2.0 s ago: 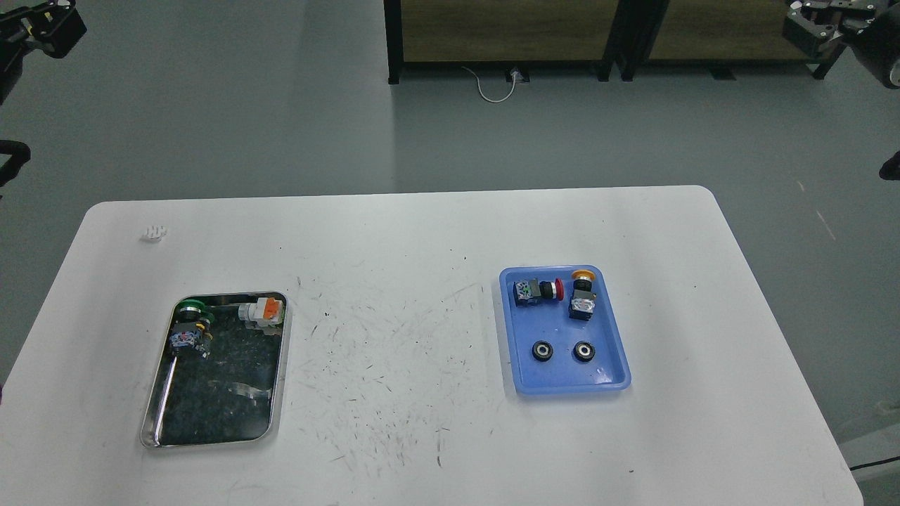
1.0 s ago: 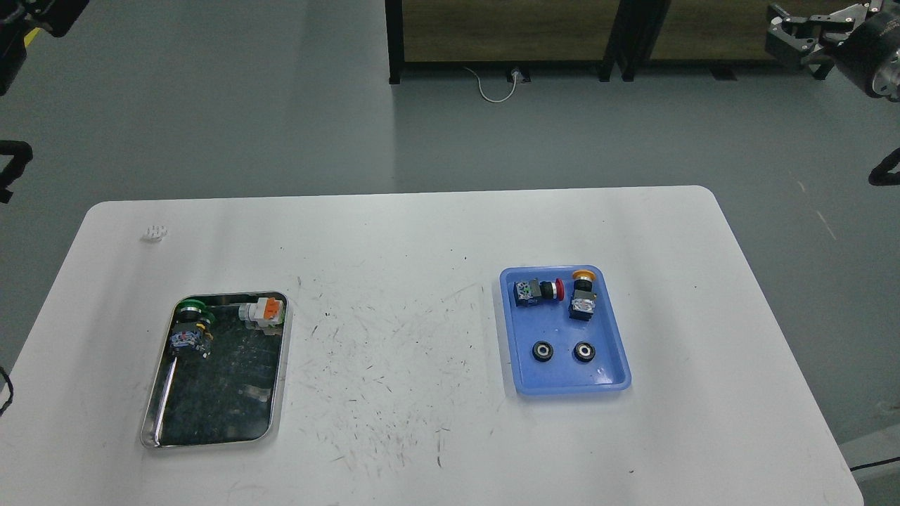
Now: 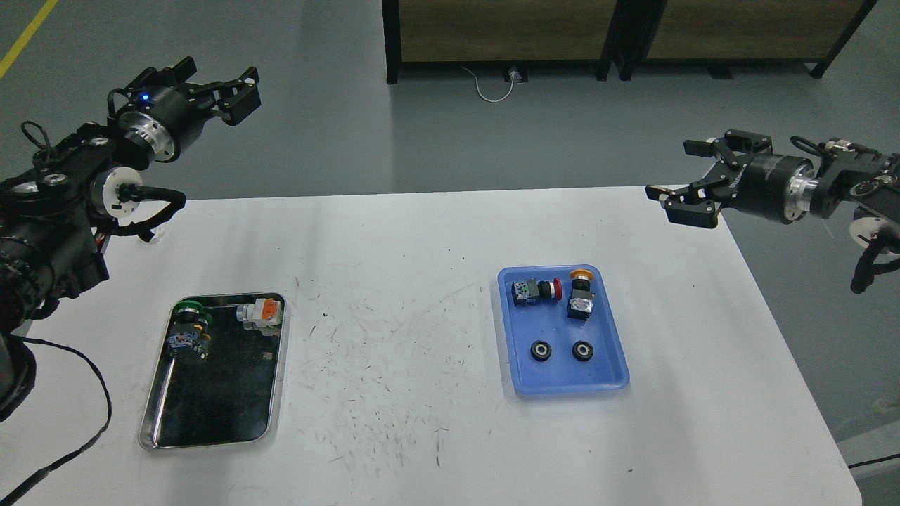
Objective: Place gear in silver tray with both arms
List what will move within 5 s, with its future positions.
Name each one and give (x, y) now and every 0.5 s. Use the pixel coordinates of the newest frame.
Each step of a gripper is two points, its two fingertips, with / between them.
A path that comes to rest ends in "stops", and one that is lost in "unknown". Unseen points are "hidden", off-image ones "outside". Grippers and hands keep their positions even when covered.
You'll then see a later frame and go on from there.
small black gear: (584, 351) (584, 351) (584, 351) (584, 351) (584, 351) (584, 351) (584, 351) (582, 351) (545, 357) (483, 368) (425, 378)
left gripper: (191, 59)/(255, 70) (69, 21)/(135, 30) (0, 0)/(57, 7) (0, 0)/(44, 2) (0, 0)/(31, 0) (0, 0)/(28, 0) (0, 0)/(21, 0) (0, 0)/(13, 0) stops
right gripper: (685, 145)/(647, 190) (651, 232)/(627, 282) (617, 299)/(604, 353) (604, 317)/(592, 371) (582, 319)/(568, 371) (584, 323)/(571, 371) (581, 327)/(572, 363) (577, 335)/(574, 359) (539, 341)/(538, 364) (476, 353)/(476, 377) (415, 364)/(416, 390)

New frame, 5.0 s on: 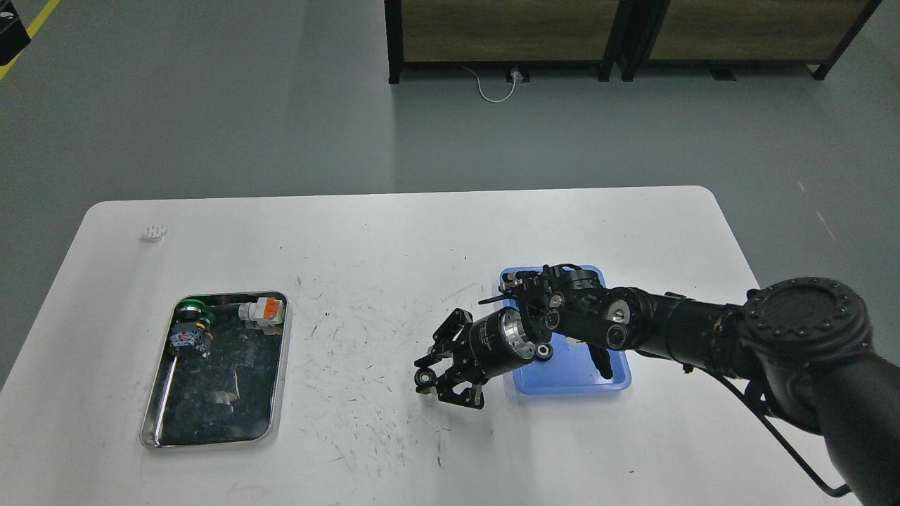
left gripper: (0, 0)/(11, 4) (0, 0)/(0, 0) (14, 0)/(56, 0) (79, 6)/(149, 20) (271, 78)/(324, 108) (427, 189)/(460, 238) (441, 292)/(467, 348) (429, 348)/(452, 403) (426, 357)/(450, 406) (432, 356)/(456, 401) (437, 356)/(461, 395)
right gripper: (415, 364)/(416, 389) (412, 364)/(418, 395) (485, 240)/(474, 280) (580, 116)/(551, 160) (844, 8)/(792, 11) outside outside (899, 0)/(854, 0) (899, 0)/(846, 0) (896, 0)/(842, 0) (893, 0)/(838, 0)

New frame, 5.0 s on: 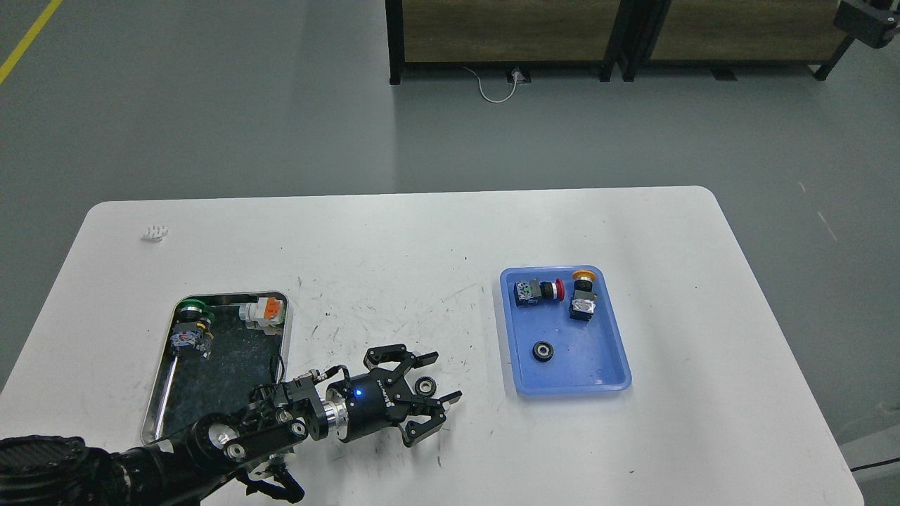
small black gear: (425, 387) (425, 387) (424, 385) (422, 375) (410, 344) (317, 335) (240, 372) (213, 398) stops
left gripper: (437, 356)/(461, 395) (429, 358)/(452, 395) (423, 360)/(444, 392) (425, 355)/(442, 380) (416, 326)/(429, 346) (322, 317)/(335, 337) (245, 353)/(258, 372) (215, 377)/(231, 396) (195, 361)/(221, 383) (145, 253)/(197, 282) (93, 152)/(157, 176)
right gripper: (893, 0)/(838, 0) (885, 0)/(829, 0) (878, 0)/(822, 0) (875, 0)/(819, 0) (869, 0)/(813, 0) (834, 0)/(778, 7) (809, 0)/(755, 11) (798, 0)/(745, 12) (779, 9)/(725, 25) (663, 97)/(618, 138) (550, 240)/(531, 290)

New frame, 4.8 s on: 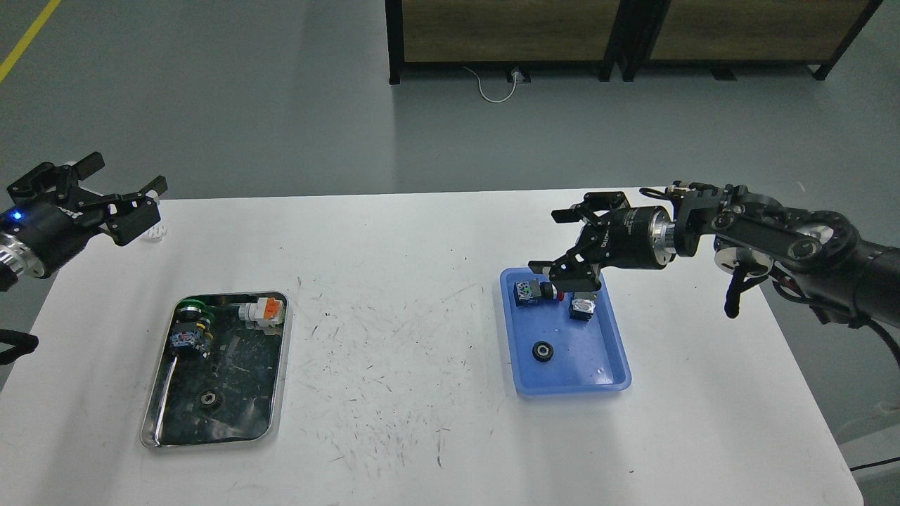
small black gear: (541, 351) (541, 351) (541, 351) (541, 351) (538, 347) (531, 337) (523, 327) (488, 345) (447, 382) (414, 412) (416, 410)
left gripper: (101, 157)/(163, 181) (76, 141)/(143, 163) (64, 130)/(133, 153) (60, 121)/(130, 144) (58, 118)/(128, 141) (58, 118)/(128, 141) (58, 118)/(128, 141) (58, 118)/(129, 141) (60, 119)/(131, 141) (68, 121)/(137, 144) (175, 145)/(230, 181)
right gripper: (551, 215)/(529, 264) (548, 294)/(537, 348) (539, 318)/(531, 373) (533, 321)/(525, 371) (529, 325)/(524, 363) (523, 318)/(518, 350) (517, 312)/(512, 338) (478, 323)/(478, 352) (434, 339)/(437, 382) (410, 330)/(413, 385) (542, 183)/(522, 232)

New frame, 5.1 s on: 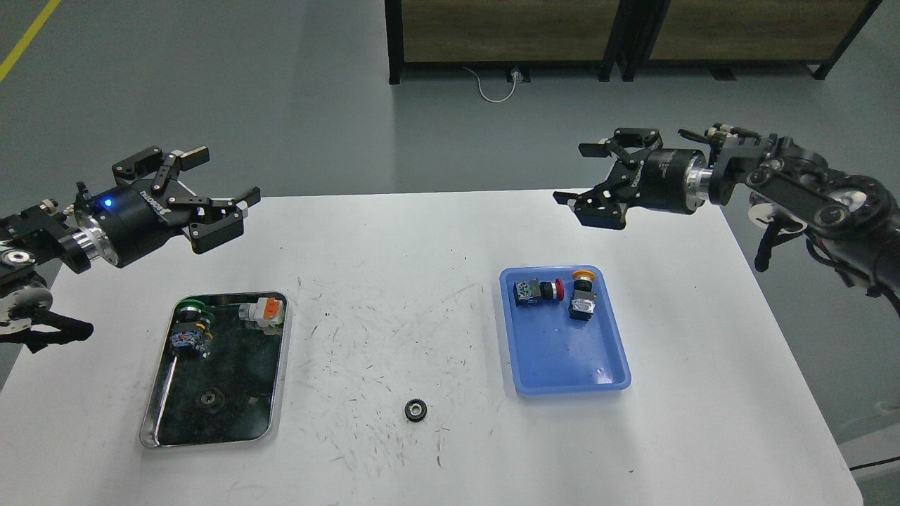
small black gear: (416, 410) (416, 410) (416, 410) (416, 410) (416, 410) (416, 410) (416, 411) (416, 412) (419, 412) (364, 370) (259, 339)
left gripper: (208, 152)/(259, 193) (359, 279)/(386, 341) (412, 339)/(436, 402) (412, 361)/(439, 419) (414, 372)/(441, 425) (419, 383)/(442, 427) (420, 388)/(439, 425) (419, 392)/(436, 423) (423, 394)/(436, 419) (367, 353)/(380, 376) (261, 322)/(275, 345)
right gripper: (579, 148)/(554, 195) (681, 98)/(643, 143) (706, 88)/(664, 133) (707, 91)/(664, 135) (705, 94)/(663, 137) (706, 95)/(663, 139) (704, 96)/(662, 139) (702, 96)/(660, 139) (702, 95)/(660, 138) (704, 95)/(661, 139) (683, 94)/(641, 138)

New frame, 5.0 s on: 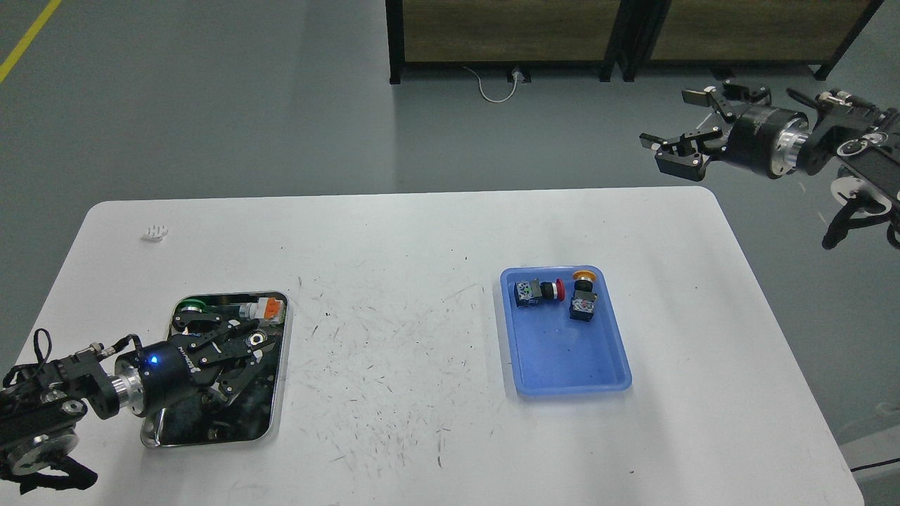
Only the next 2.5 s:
small black gear: (256, 339) (236, 358) (236, 375) stops
left gripper: (259, 322)/(273, 344) (237, 341)/(253, 361) (219, 335)/(253, 361) (145, 163)/(206, 191) (72, 9)/(149, 25) (49, 0)/(120, 0)
right gripper: (682, 94)/(640, 138) (666, 93)/(625, 137) (664, 90)/(622, 134) (728, 29)/(670, 64) (816, 0)/(755, 3) (881, 0)/(821, 0)

